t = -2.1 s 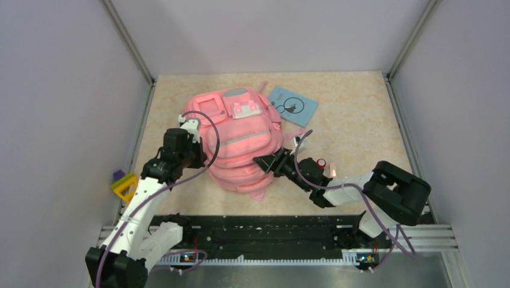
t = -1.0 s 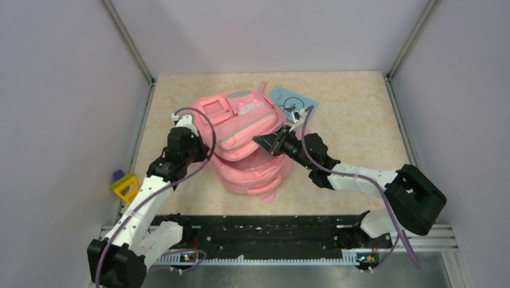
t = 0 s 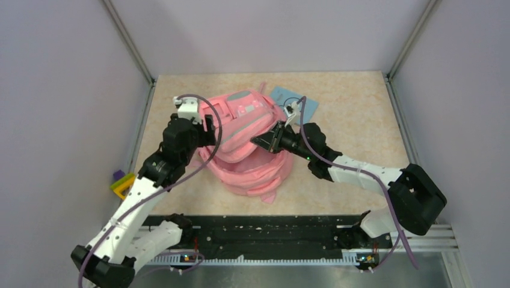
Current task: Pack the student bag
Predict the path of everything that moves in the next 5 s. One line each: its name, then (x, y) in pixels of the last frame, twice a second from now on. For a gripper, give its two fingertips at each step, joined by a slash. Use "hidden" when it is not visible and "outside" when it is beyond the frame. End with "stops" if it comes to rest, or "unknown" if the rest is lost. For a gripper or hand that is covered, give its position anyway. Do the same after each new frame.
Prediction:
pink backpack: (242, 142) (241, 142) (241, 142) (238, 142) (218, 145) (212, 143) (211, 140) (211, 139) stops
blue book: (292, 106) (292, 106) (292, 106) (292, 106) (289, 106) (289, 108) (289, 109) (289, 110) (291, 111) (289, 115) (287, 118)
robot's left gripper: (194, 127)/(214, 127) (235, 139)/(253, 152) (236, 142)/(246, 148) (217, 132)/(220, 133) (187, 129)/(190, 129) (188, 125)/(191, 126) (210, 130)/(213, 131) (217, 125)/(231, 129) (262, 119)/(275, 121) (279, 117)/(291, 115) (265, 120)/(278, 116)
robot's right gripper: (252, 139)/(252, 139) (251, 136)/(251, 136) (252, 136)/(252, 136) (285, 106)/(301, 105) (297, 110)/(312, 107) (293, 105)/(306, 98) (290, 114)/(298, 108) (303, 103)/(315, 99) (299, 109)/(307, 106) (298, 124)/(305, 125) (300, 116)/(309, 118)

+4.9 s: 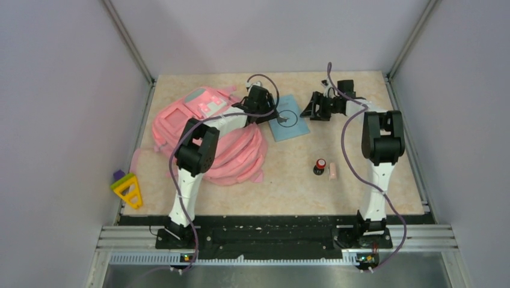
pink backpack: (210, 136) (210, 136) (209, 136) (207, 137) (205, 138) (202, 140) stops
blue book: (287, 118) (288, 118) (290, 118) (279, 124) (267, 130) (255, 137) (248, 141) (247, 140) (248, 137) (252, 153) (254, 173)
robot's left gripper: (266, 119)/(278, 115) (270, 123)/(282, 117) (272, 123)/(283, 118) (272, 111)/(284, 107) (252, 120)/(265, 117) (248, 129)/(262, 125) (236, 126)/(252, 123) (232, 122)/(247, 120) (243, 122)/(245, 122) (253, 140)/(254, 141) (254, 157)/(255, 158)
robot's right gripper: (300, 117)/(308, 119) (293, 115)/(302, 118) (294, 115)/(301, 117) (288, 119)/(295, 121) (265, 129)/(272, 131) (250, 142)/(256, 144) (250, 142)/(256, 144) (250, 143)/(256, 145) (265, 137)/(274, 137) (279, 137)/(284, 125) (273, 160)/(273, 159)

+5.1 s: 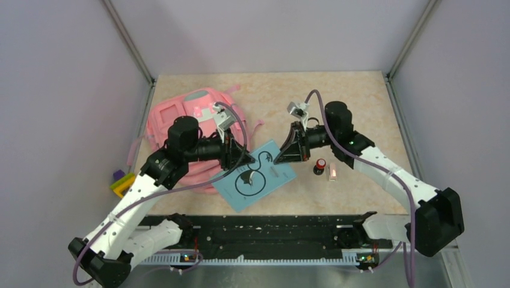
pink backpack: (200, 140) (200, 140) (200, 140) (198, 139) (192, 134) (194, 135) (203, 141) (208, 144) (210, 144) stops
blue book: (254, 175) (276, 151) (288, 140) (286, 143) (286, 142) (266, 145) (248, 144) (237, 143) hidden hidden hidden
robot's left gripper: (252, 155)/(254, 158) (217, 143)/(237, 157) (209, 143)/(229, 157) (208, 144)/(227, 157) (203, 139)/(204, 139) (213, 122)/(213, 122) (237, 121)/(237, 121) (242, 127)/(242, 127) (244, 128)/(244, 128) (247, 128)/(247, 128) (250, 131)/(250, 131)
robot's right gripper: (274, 159)/(274, 159) (305, 133)/(305, 133) (307, 135)/(308, 135) (305, 137)/(306, 137) (305, 139)/(305, 139) (287, 143)/(288, 144) (271, 146)/(272, 146) (237, 138)/(237, 138) (220, 128)/(225, 130) (249, 142)/(260, 143) (253, 157)/(265, 156)

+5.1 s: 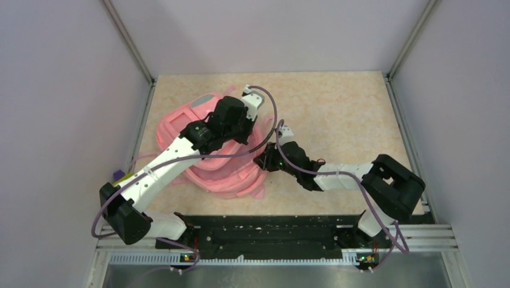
pink backpack: (214, 145) (229, 142) (235, 142) (235, 142) (235, 142) (235, 142) (239, 142) stops
robot's left gripper: (251, 131)/(251, 131) (261, 126)/(278, 137) (221, 162)/(242, 166) (212, 172)/(222, 170) (220, 174)/(220, 174) (232, 172)/(232, 172) (270, 176)/(270, 176) (259, 165)/(275, 168) (214, 167)/(232, 162) (213, 172)/(229, 166) (213, 162)/(218, 159)
robot's right gripper: (255, 158)/(259, 158) (279, 133)/(280, 133) (284, 126)/(284, 126) (284, 126)/(284, 126) (283, 126)/(283, 126) (284, 129)/(284, 129) (283, 130)/(283, 130) (285, 130)/(297, 131) (284, 154)/(297, 151) (273, 176)/(281, 173) (276, 173)/(276, 173)

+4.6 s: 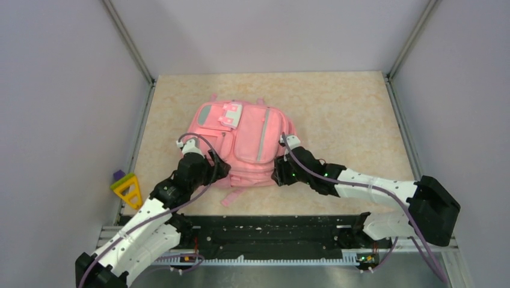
pink backpack: (242, 144) (242, 140) (248, 128) (250, 122) (249, 122) (249, 122) (245, 120) (239, 118) stops
robot's left gripper: (212, 172)/(228, 166) (213, 159)/(216, 157) (213, 123)/(214, 123) (202, 130)/(218, 125) (225, 168)/(238, 162) (241, 165)/(253, 159) (231, 154)/(231, 154) (198, 142)/(207, 137) (214, 166)/(228, 159) (221, 166)/(233, 159) (228, 167)/(235, 163)
robot's right gripper: (272, 176)/(280, 173) (275, 171)/(276, 171) (290, 147)/(291, 147) (287, 143)/(287, 143) (284, 143)/(284, 143) (283, 144)/(284, 144) (285, 143)/(285, 143) (272, 134)/(273, 134) stops

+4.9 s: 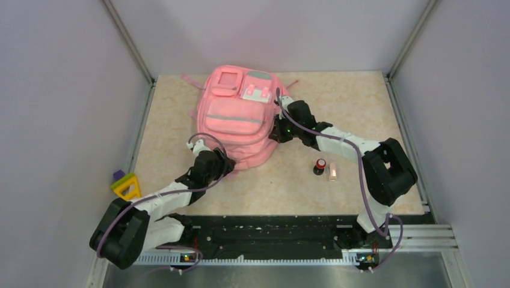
pink backpack: (241, 116) (239, 118) (238, 124) (237, 126) stops
robot's left gripper: (226, 168)/(235, 162) (226, 164)/(226, 164) (219, 171)/(219, 171) (206, 153)/(226, 150) (202, 136)/(220, 132) (195, 133)/(213, 128) (200, 136)/(211, 132) (200, 136)/(208, 133) stops
robot's right gripper: (270, 137)/(270, 137) (274, 133)/(274, 133) (280, 126)/(280, 126) (288, 123)/(301, 116) (270, 138)/(276, 122) (261, 142)/(264, 126) (258, 141)/(260, 128) (254, 137)/(255, 126) (256, 141)/(257, 130) (255, 139)/(256, 137) (253, 147)/(253, 146)

